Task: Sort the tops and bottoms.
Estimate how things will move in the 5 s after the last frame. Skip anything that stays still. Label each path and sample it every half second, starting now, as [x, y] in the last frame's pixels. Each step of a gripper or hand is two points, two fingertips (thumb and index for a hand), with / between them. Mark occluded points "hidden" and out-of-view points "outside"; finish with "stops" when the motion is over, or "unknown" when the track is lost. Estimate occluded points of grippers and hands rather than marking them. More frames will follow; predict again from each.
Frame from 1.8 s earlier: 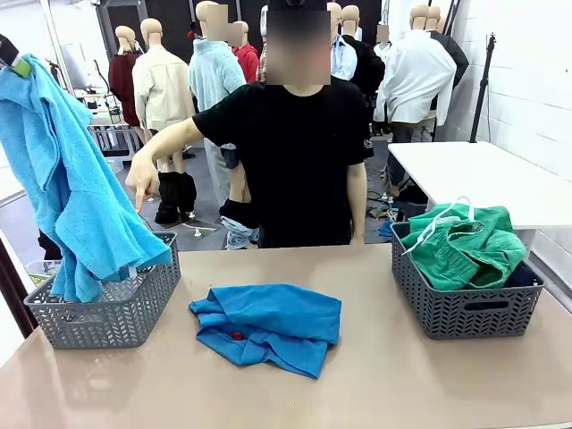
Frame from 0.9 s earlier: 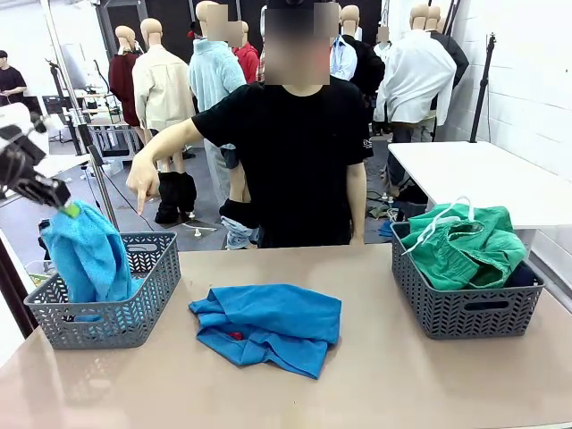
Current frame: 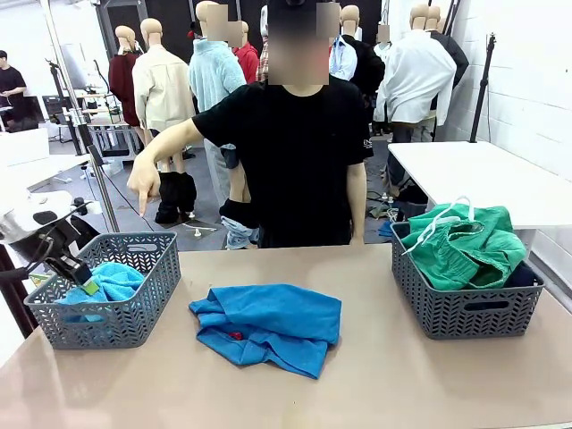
hand on the left: [132, 190]/[141, 217] [131, 190]/[140, 215] [192, 221]/[192, 239] [252, 251]/[244, 262] [256, 253]/[251, 265] stops
robot's left gripper: [94, 291]/[91, 289] [88, 286]/[77, 278] [54, 220]/[39, 209] [29, 185]/[13, 173] [32, 187]/[16, 176] outside outside outside stops
robot's right gripper: outside outside outside outside outside outside [538, 11]/[488, 20] [402, 84]/[374, 99] [371, 155]/[349, 173] [376, 136]/[353, 154] [312, 193]/[295, 209]

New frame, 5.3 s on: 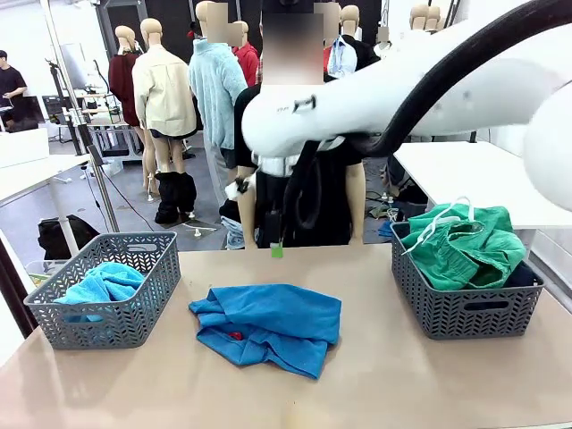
blue shirt with red tag: [268, 327] [268, 327] [268, 327] [268, 327] [269, 326] [268, 321] [269, 300] [261, 228] [218, 215] [208, 214] [216, 213]
hand on the left: [257, 253]/[253, 265] [257, 253]/[253, 265] [258, 253]/[253, 265] [258, 253]/[254, 265] [258, 253]/[254, 265] [258, 253]/[254, 265] [258, 253]/[254, 265] [258, 253]/[254, 265] [258, 253]/[254, 265] [254, 251]/[248, 262] [237, 236]/[231, 250]
robot's right gripper: [289, 237]/[276, 254] [279, 260]/[268, 276] [277, 288]/[267, 304] [286, 296]/[276, 312] [286, 303]/[279, 313] [283, 303]/[282, 304] [287, 264]/[287, 265] [269, 159]/[270, 161] [218, 133]/[218, 135] [197, 113]/[197, 115] [199, 123]/[198, 125]

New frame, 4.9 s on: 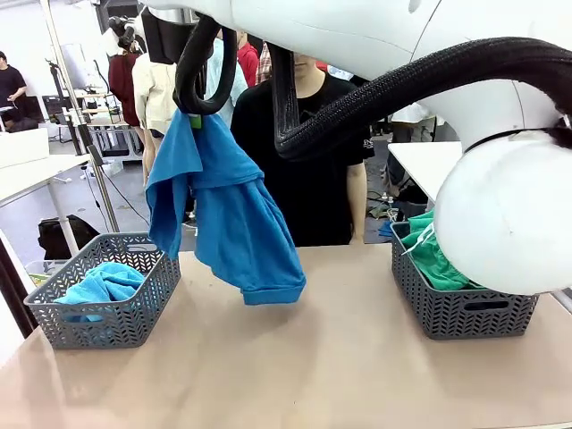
blue shirt with red tag: [221, 211] [192, 210] [141, 168] [79, 135] [88, 141] [87, 146] [86, 147] [87, 163] [91, 192] [101, 226] [110, 254]
hand on the left: [248, 248]/[240, 259] [194, 198]/[190, 220] [138, 184]/[143, 209] [119, 188]/[125, 214] [117, 189]/[124, 215] [118, 191]/[125, 216] [122, 192]/[129, 218] [125, 194]/[132, 220] [126, 198]/[134, 223] [126, 202]/[135, 228] [126, 205]/[135, 231]
hand on the right: [350, 249]/[355, 261] [350, 249]/[354, 261] [345, 249]/[350, 261] [338, 249]/[344, 261] [337, 249]/[342, 260] [335, 249]/[340, 261] [339, 250]/[344, 262] [344, 250]/[349, 262] stops
robot's right gripper: [199, 123]/[198, 125] [192, 123]/[191, 124] [122, 64]/[121, 65] [66, 25]/[63, 25] [68, 27]/[65, 28] [68, 27]/[65, 28] [68, 27]/[65, 28] [70, 40]/[68, 41] [62, 86]/[59, 87] [88, 166]/[86, 166] [101, 200]/[98, 201]

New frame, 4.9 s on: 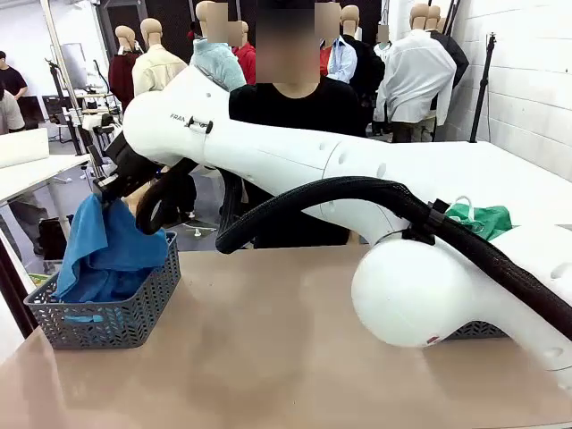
blue shirt with red tag: [109, 253] [112, 260] [115, 268] [116, 274] stops
robot's right gripper: [101, 205]/[98, 206] [101, 193]/[99, 194] [113, 223]/[111, 224] [119, 267]/[115, 268] [139, 247]/[119, 252] [162, 212]/[134, 222] [197, 206]/[171, 216] [190, 204]/[163, 215] [191, 204]/[164, 215] [194, 185]/[167, 196] [195, 185]/[168, 195]

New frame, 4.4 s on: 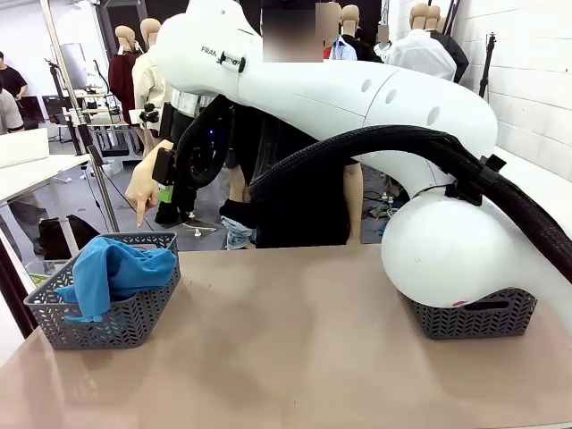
hand on the left: [130, 198]/[139, 227] [130, 198]/[139, 227] [131, 198]/[140, 227] [143, 204]/[154, 223] [228, 242]/[222, 251] [252, 252]/[246, 263] stops
robot's left gripper: outside outside outside outside outside [82, 125]/[66, 97] [131, 190]/[122, 158] [122, 198]/[111, 170] [125, 198]/[115, 169] [133, 201]/[123, 171] [184, 225]/[174, 192]
robot's right gripper: [193, 188]/[166, 199] [196, 185]/[169, 196] [195, 184]/[168, 195] [195, 184]/[168, 195] [196, 183]/[170, 193] [256, 133]/[226, 145] [320, 136]/[280, 147] [328, 140]/[287, 152] [326, 141]/[285, 152] [334, 135]/[293, 146] [388, 158]/[348, 162]

